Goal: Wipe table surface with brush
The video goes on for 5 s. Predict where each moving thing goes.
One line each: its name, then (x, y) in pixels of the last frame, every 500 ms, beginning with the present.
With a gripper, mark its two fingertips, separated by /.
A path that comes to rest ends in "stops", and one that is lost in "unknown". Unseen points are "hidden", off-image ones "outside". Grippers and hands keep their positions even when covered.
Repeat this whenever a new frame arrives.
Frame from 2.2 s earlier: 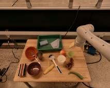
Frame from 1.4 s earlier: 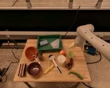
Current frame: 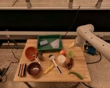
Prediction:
white dish brush: (55, 64) (55, 64) (55, 64) (55, 64) (55, 64) (55, 64) (55, 64) (56, 64) (56, 64) (57, 62) (57, 59)
white cup: (61, 60) (61, 60) (61, 60) (61, 60) (61, 60) (61, 60) (61, 60) (61, 60) (61, 60) (62, 59) (64, 58)
robot's right gripper: (81, 52)/(70, 50) (79, 51)/(68, 50) (72, 54)/(61, 55) (64, 56)/(53, 58) (62, 55)/(51, 58) (60, 55)/(50, 59) (58, 56)/(48, 60) (58, 57)/(48, 61) (56, 59)/(51, 61) (57, 55)/(57, 55) (55, 53)/(54, 53)

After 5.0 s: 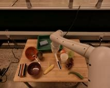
white dish brush: (57, 59) (56, 62) (58, 62) (57, 62) (53, 64) (51, 67) (55, 65) (57, 62) (54, 63) (52, 65) (55, 65)
robot's right gripper: (55, 53)/(54, 53) (53, 57)/(52, 57) (55, 57)/(54, 57) (56, 55)/(55, 55) (51, 56)/(50, 57) (48, 61)/(48, 61) (53, 60)/(53, 60) (56, 55)/(55, 55) (51, 55)/(50, 56) (49, 59)/(48, 60) (53, 59)/(53, 59)

